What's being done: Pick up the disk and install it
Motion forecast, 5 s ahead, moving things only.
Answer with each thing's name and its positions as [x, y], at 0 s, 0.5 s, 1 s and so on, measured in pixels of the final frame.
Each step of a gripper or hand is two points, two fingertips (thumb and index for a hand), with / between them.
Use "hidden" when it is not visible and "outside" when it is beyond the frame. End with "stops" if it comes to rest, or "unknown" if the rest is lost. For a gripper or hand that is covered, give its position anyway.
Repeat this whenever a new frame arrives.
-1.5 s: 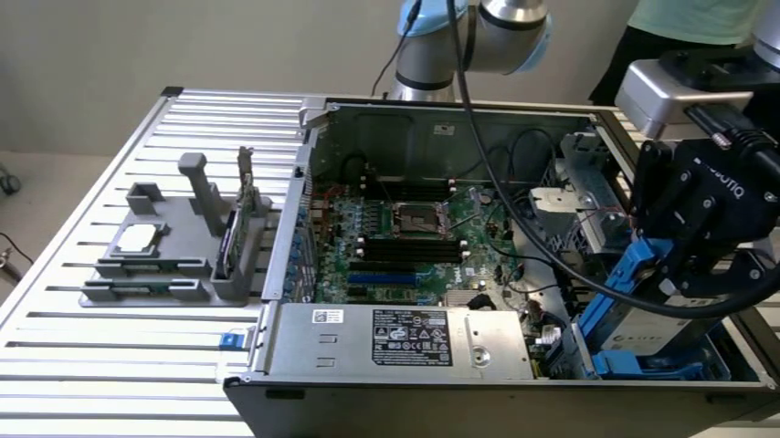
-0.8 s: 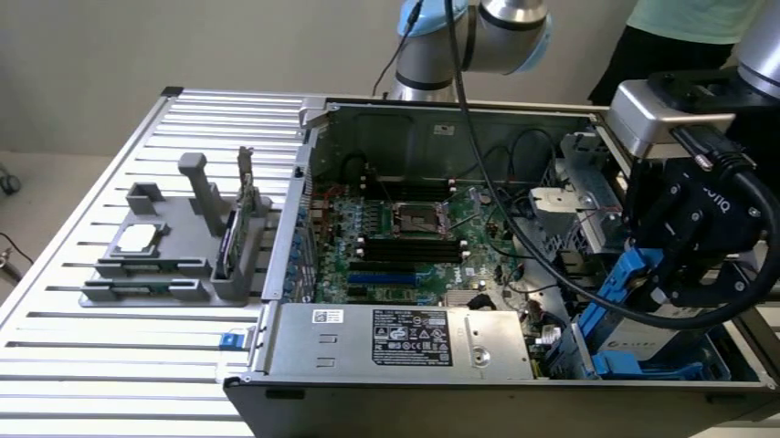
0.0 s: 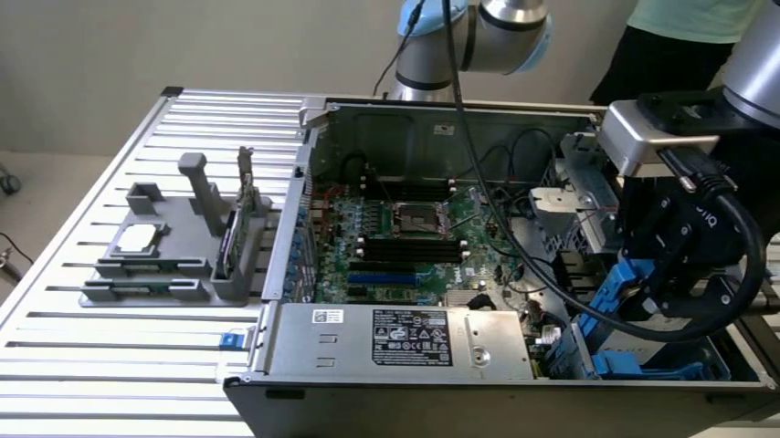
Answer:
hard disk in blue caddy: [640, 322] [637, 327] [635, 332] [632, 337] [630, 341] stops

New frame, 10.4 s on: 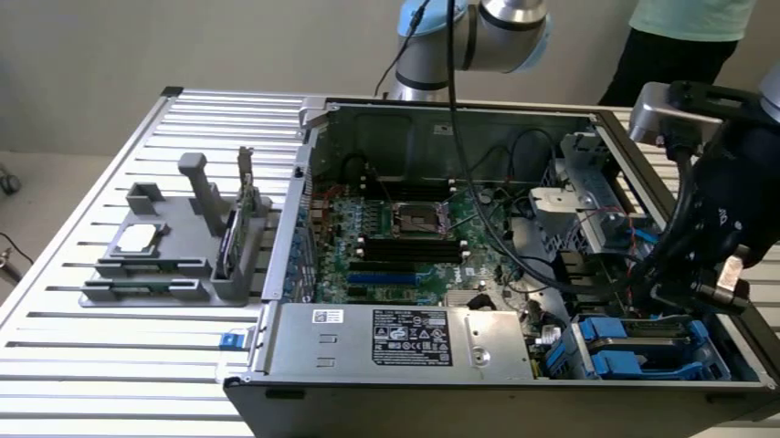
black robot gripper: [637, 307]/[645, 296] [637, 306]/[645, 297] [636, 305]/[645, 299] [636, 303]/[646, 300] [636, 302]/[646, 301] [635, 301]/[646, 301] [634, 297]/[645, 301] [633, 295]/[644, 300] [633, 294]/[643, 299] [633, 292]/[643, 299] [637, 288]/[648, 295]
human hand on the left: outside outside outside outside outside [750, 60]/[742, 66] [771, 39]/[763, 44] [763, 38]/[753, 43] [740, 41]/[730, 45] [706, 42]/[697, 46] [671, 44]/[662, 47]

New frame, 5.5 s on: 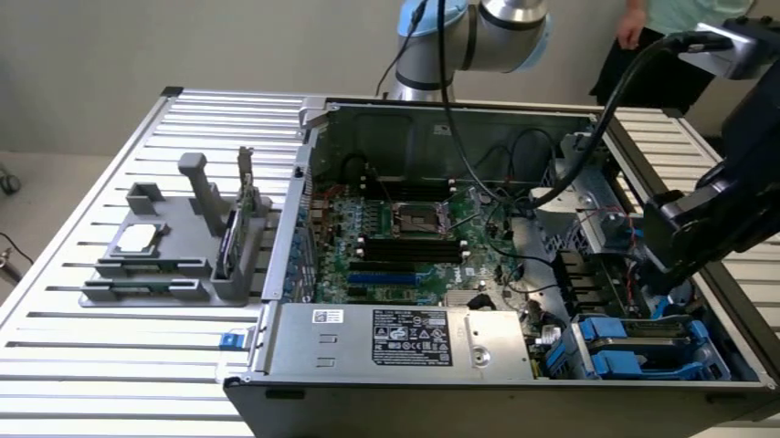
black robot gripper: [643, 282]/[654, 290] [652, 277]/[663, 284] [661, 271]/[672, 279] [669, 265]/[680, 274] [683, 265]/[694, 274] [693, 266]/[704, 276] [691, 270]/[702, 280] [689, 275]/[701, 285] [686, 279]/[698, 288] [682, 283]/[696, 292] [679, 287]/[693, 295]
human hand on the left: [636, 45]/[628, 49] [628, 44]/[619, 49] [620, 43]/[611, 49] [612, 43]/[602, 49] [606, 41]/[597, 47] [604, 40]/[596, 46] [616, 40]/[607, 46] [627, 40]/[617, 46] [637, 41]/[627, 47] [645, 43]/[634, 49] [652, 45]/[642, 51]

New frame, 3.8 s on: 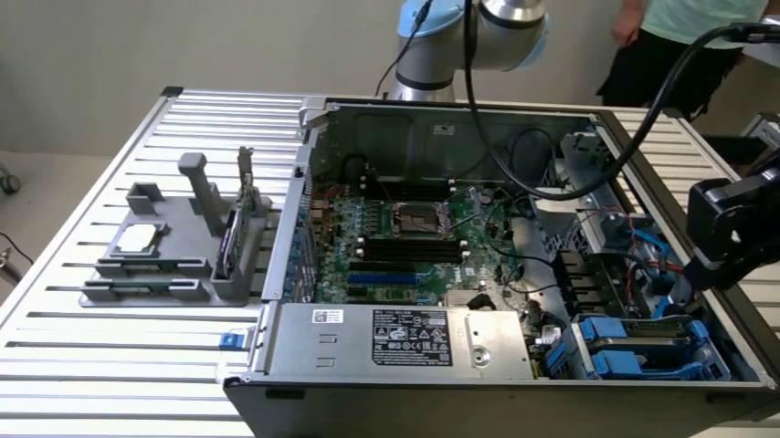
black robot gripper: [687, 277]/[700, 287] [684, 281]/[697, 290] [680, 285]/[694, 294] [677, 289]/[691, 297] stops
human hand on the left: [634, 40]/[624, 46] [641, 42]/[631, 48] [649, 44]/[639, 50] [657, 46]/[646, 52] [663, 48]/[652, 54] [665, 48]/[653, 54] [666, 48]/[654, 55] [668, 49]/[655, 55] [669, 50]/[657, 56] [665, 48]/[653, 53] [662, 46]/[648, 49]

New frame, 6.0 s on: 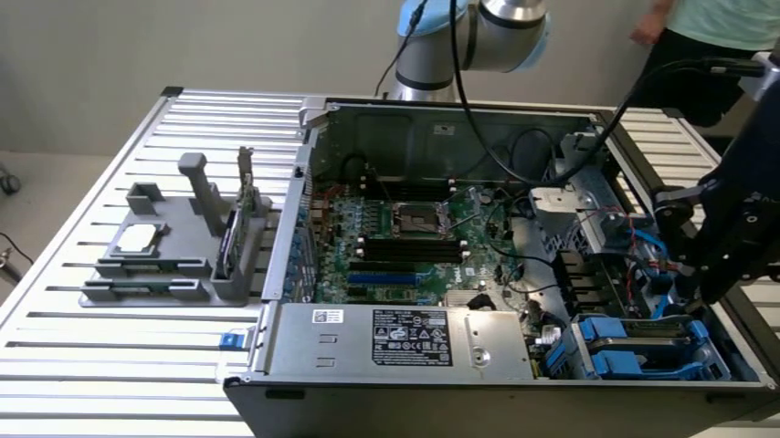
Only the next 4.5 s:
black robot gripper: [675, 296]/[690, 302] [662, 291]/[685, 303] [649, 287]/[697, 300] [636, 283]/[720, 293] [635, 285]/[721, 296] [640, 289]/[726, 308] [646, 292]/[725, 316] [652, 294]/[721, 322] [663, 305]/[712, 323] [670, 311]/[706, 324]
human hand on the left: [654, 41]/[640, 43] [662, 31]/[649, 30] [664, 25]/[650, 24] [661, 23]/[646, 21] [669, 26]/[658, 23] [664, 35]/[650, 32] [661, 40]/[646, 36] stops

